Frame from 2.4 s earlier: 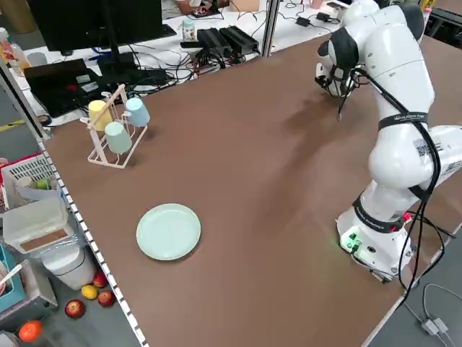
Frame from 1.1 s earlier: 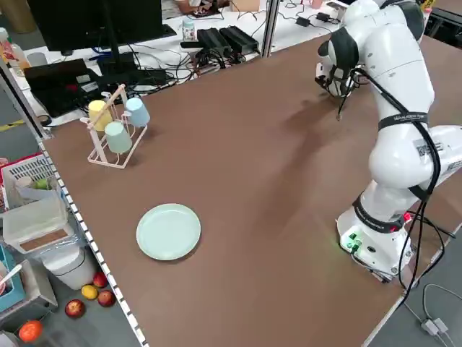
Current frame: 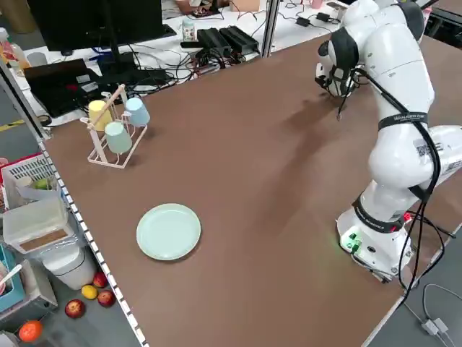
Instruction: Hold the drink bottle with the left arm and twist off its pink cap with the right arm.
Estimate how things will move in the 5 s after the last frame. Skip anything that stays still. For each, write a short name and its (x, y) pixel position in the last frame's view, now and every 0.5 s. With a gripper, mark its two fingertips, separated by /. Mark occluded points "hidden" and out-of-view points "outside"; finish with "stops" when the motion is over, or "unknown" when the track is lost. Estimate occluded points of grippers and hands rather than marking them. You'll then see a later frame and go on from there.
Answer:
black robot gripper: (354, 84)/(345, 74) (353, 84)/(344, 74) (351, 85)/(343, 75) (348, 85)/(339, 75) (342, 84)/(335, 75) (335, 83)/(328, 74) (318, 80)/(313, 71) (302, 77)/(297, 69) (285, 77)/(281, 69) (265, 88)/(262, 80) (258, 71)/(250, 66)

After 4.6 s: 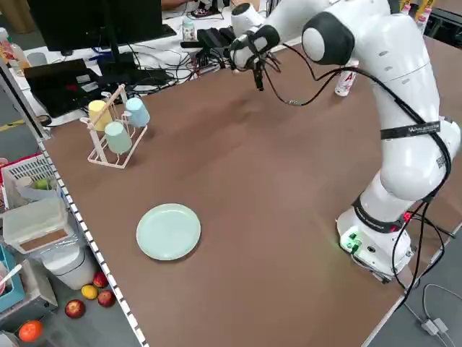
black robot gripper: (261, 90)/(258, 82) (257, 67)/(248, 62) (252, 43)/(237, 42) (247, 31)/(237, 28) (243, 21)/(239, 16) (242, 18)/(240, 13) (243, 18)/(240, 13) (243, 15)/(240, 10) (242, 13)/(239, 8) stops

